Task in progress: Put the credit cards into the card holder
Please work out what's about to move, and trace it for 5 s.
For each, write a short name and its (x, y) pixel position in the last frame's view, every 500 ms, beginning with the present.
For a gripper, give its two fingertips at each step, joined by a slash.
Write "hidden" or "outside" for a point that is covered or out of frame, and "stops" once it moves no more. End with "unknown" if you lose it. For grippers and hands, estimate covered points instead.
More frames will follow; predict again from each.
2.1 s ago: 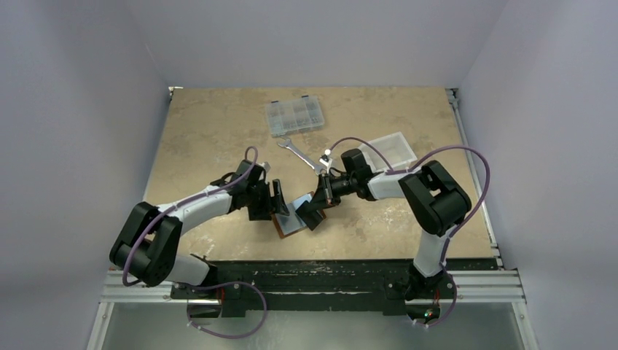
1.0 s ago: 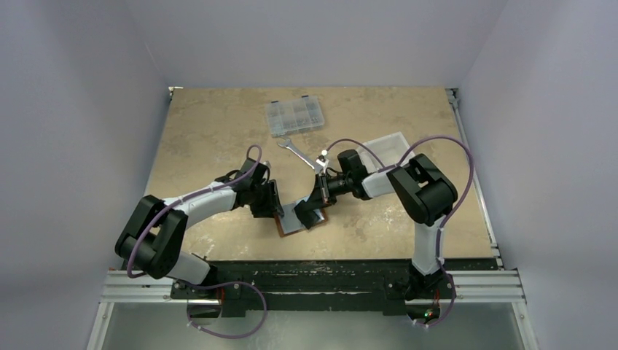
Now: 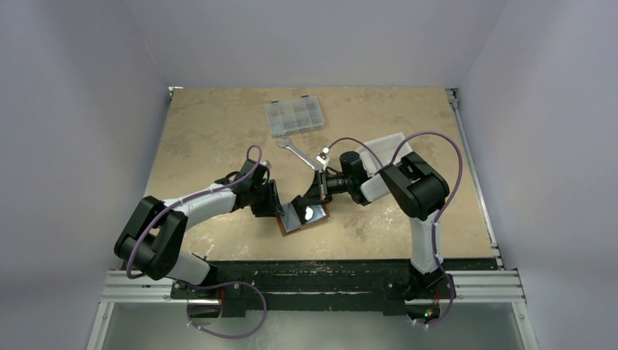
robot's left gripper: (275, 214)/(283, 213) (275, 214)/(283, 212) (276, 213)/(283, 212) (277, 213)/(283, 211) (265, 219)/(281, 216) (285, 217)/(287, 217) (286, 220)/(287, 220) (287, 220)/(288, 220) (287, 220)/(288, 220) (275, 219)/(276, 219) (279, 221)/(280, 220)

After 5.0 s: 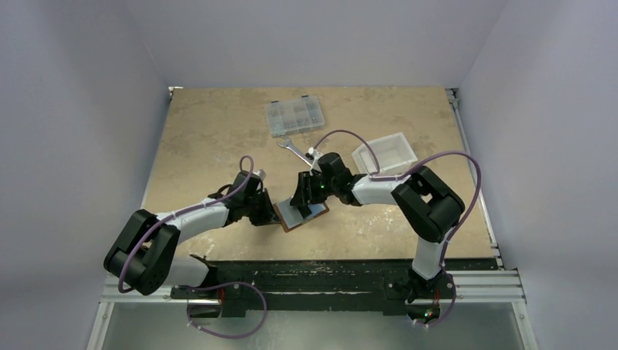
robot's left gripper: (279, 221)/(280, 220) (281, 221)/(282, 221) (283, 223)/(284, 223) (284, 223)/(285, 223) (283, 223)/(284, 223) (283, 223)/(284, 223) (283, 223)/(284, 223) (284, 224)/(285, 223) (271, 219)/(277, 217) (281, 166)/(297, 168) (273, 175)/(290, 179)
robot's right gripper: (291, 204)/(299, 203) (289, 207)/(301, 204) (284, 210)/(298, 205) (283, 214)/(297, 207) (289, 218)/(305, 208) (286, 221)/(301, 212) (294, 222)/(310, 214) (289, 225)/(305, 216) (312, 188)/(332, 181) (361, 147)/(384, 148) (356, 155)/(376, 157)

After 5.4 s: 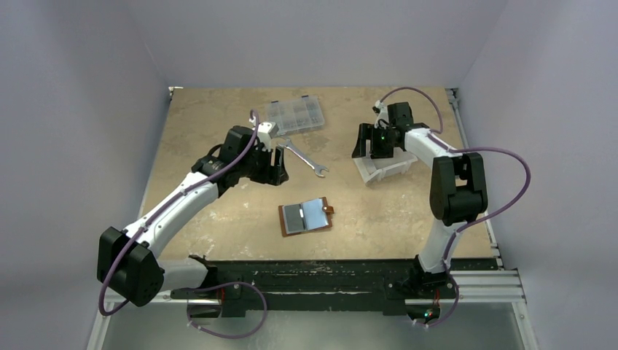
black credit card: hidden hidden hidden hidden hidden hidden (365, 160) (371, 144) (329, 173) (311, 180) (307, 180)
robot's left gripper: (270, 173)/(287, 177) (270, 173)/(287, 177) (270, 174)/(287, 178) (270, 173)/(286, 177) (270, 173)/(286, 177) (270, 173)/(287, 177) (271, 174)/(287, 177) (273, 176)/(290, 179) (292, 189)/(304, 188) (297, 188)/(304, 185) (304, 186)/(305, 186)
robot's right gripper: (354, 156)/(371, 157) (358, 154)/(369, 155) (360, 152)/(373, 153) (357, 157)/(374, 159) (356, 161)/(369, 162) (359, 159)/(366, 160) (364, 157)/(365, 157) (377, 141)/(377, 141) (324, 172)/(325, 172) (313, 173)/(313, 173) (310, 177)/(310, 177)

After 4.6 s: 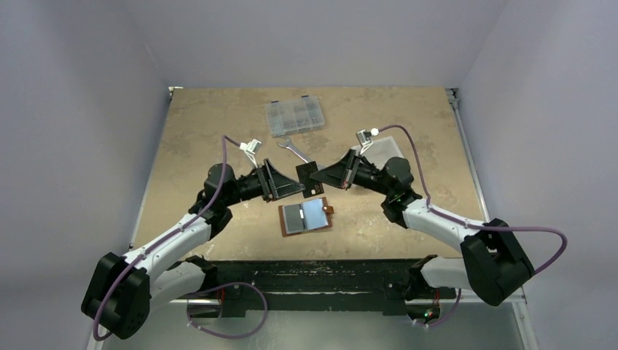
black credit card: (310, 179) (305, 181) (297, 192) (296, 212) (298, 221) (300, 221) (300, 221) (302, 215) (304, 215) stops
robot's left gripper: (300, 188)/(304, 186) (304, 187)/(305, 187) (284, 202)/(285, 202) (290, 217)/(291, 216) (295, 222)/(296, 222) (296, 223)/(297, 222) (295, 222)/(296, 222) (299, 217)/(300, 216) (301, 217)/(302, 217) (295, 214)/(306, 211) (299, 214)/(311, 211)
robot's right gripper: (312, 174)/(312, 174) (310, 179)/(310, 179) (309, 200)/(311, 199) (315, 214)/(315, 214) stops

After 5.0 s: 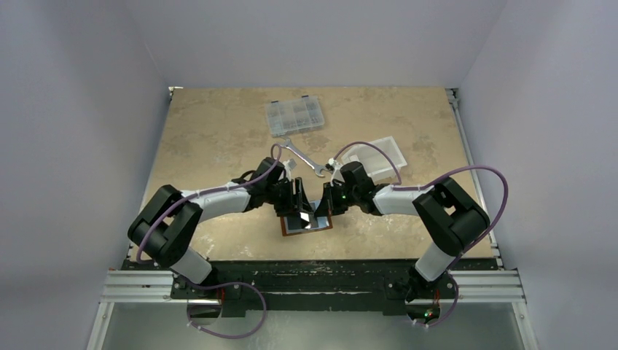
black credit card: (308, 216) (314, 217) stops
robot's left gripper: (300, 214)/(312, 212) (306, 213)/(318, 210) (312, 214)/(323, 211) (309, 216)/(321, 213) (308, 215)/(321, 213) (308, 215)/(323, 214) (315, 216)/(326, 215) (314, 217)/(324, 216) (314, 217)/(324, 216) (313, 218)/(323, 217) (301, 215)/(316, 212)
robot's right gripper: (316, 213)/(316, 213) (322, 208)/(326, 207) (326, 216)/(331, 216) (325, 214)/(333, 214) (324, 216)/(333, 216) (324, 220)/(333, 219) (328, 222)/(333, 222) (328, 219)/(331, 220) (326, 222)/(330, 224) (324, 222)/(327, 224) (320, 218)/(323, 220)

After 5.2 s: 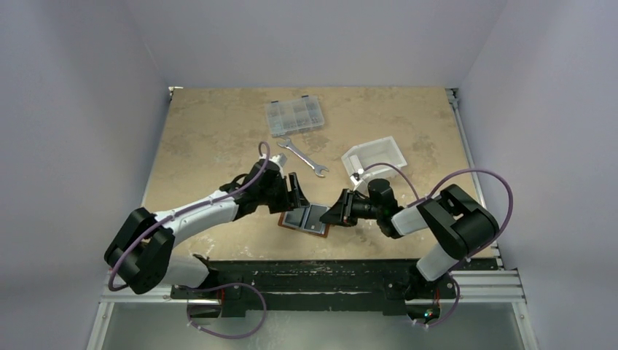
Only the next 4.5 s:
black credit card: (316, 219) (316, 219) (318, 218) (310, 214) (300, 213) stops
robot's left gripper: (292, 208)/(308, 204) (283, 215)/(296, 213) (285, 215)/(294, 213) (287, 216)/(295, 214) (274, 210)/(286, 206) (289, 190)/(305, 187) (286, 164)/(305, 168) (280, 170)/(299, 174) stops
robot's right gripper: (320, 218)/(322, 219) (320, 222)/(324, 224) (318, 227)/(321, 229) (305, 214)/(309, 216) (298, 209)/(304, 211) (330, 166)/(347, 166) (350, 158)/(369, 158) (345, 167)/(362, 168) (347, 167)/(358, 168) (350, 163)/(357, 164)

